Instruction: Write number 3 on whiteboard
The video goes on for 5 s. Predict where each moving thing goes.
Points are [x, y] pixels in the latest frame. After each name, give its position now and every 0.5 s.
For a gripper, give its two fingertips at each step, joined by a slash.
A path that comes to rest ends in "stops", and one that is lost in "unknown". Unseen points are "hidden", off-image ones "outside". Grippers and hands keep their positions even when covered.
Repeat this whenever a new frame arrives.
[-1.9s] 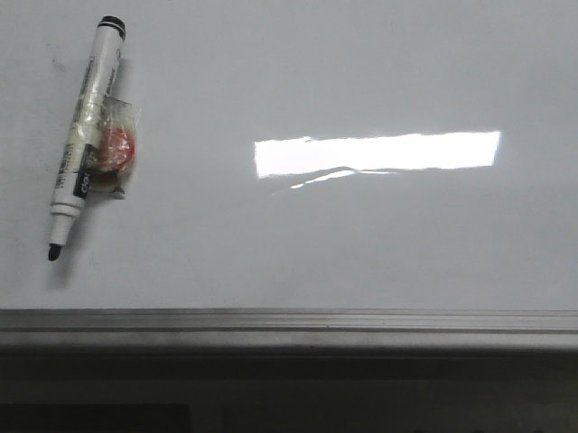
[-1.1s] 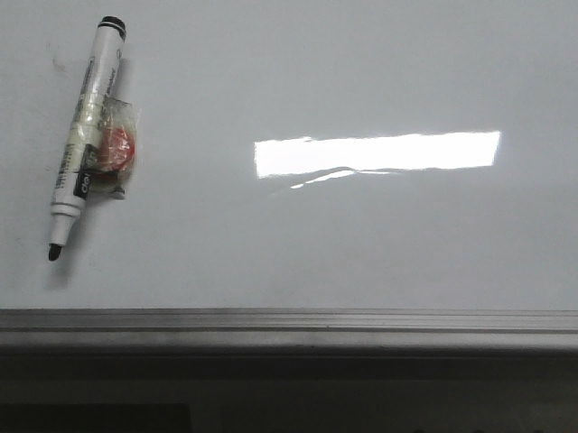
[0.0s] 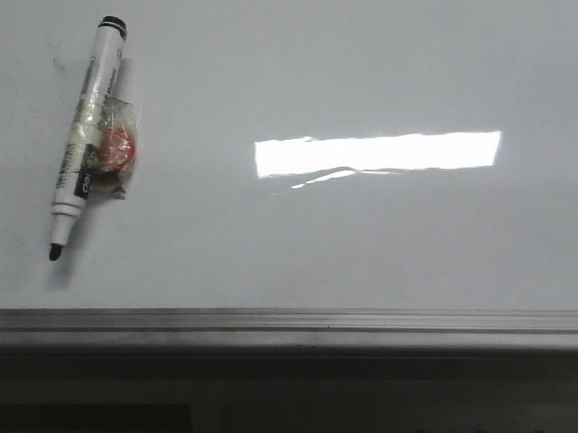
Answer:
white marker with taped red magnet: [90, 137] [90, 137] [90, 137] [90, 137] [90, 137] [90, 137] [95, 137] [118, 144] [149, 153] [176, 160] [204, 167]
left gripper: outside outside outside outside outside [45, 133]/[14, 144] [92, 164]/[68, 168] [122, 198]/[107, 190] [139, 214]/[127, 194] [162, 223]/[147, 189] [184, 231]/[166, 185]

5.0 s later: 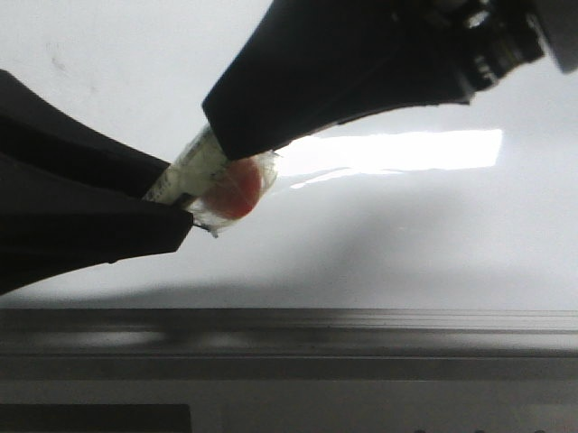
white marker with taped red magnet: [204, 167] [220, 101] [236, 35] [241, 47] [240, 110] [222, 127] [148, 57] [122, 56] [66, 111] [52, 153] [62, 161]
left gripper: [184, 231]/[166, 185] [124, 166]/[99, 138] [63, 102]/[31, 91] [39, 76]/[5, 72] [39, 76]/[5, 72] [51, 73]/[14, 60] [133, 125]/[87, 82] [167, 154]/[122, 116] [113, 180]/[84, 179] [107, 185]/[74, 209] outside
right gripper: [217, 132]/[248, 140] outside outside outside outside [223, 87]/[263, 91] [168, 4]/[208, 10] [149, 0]/[201, 8] outside outside outside

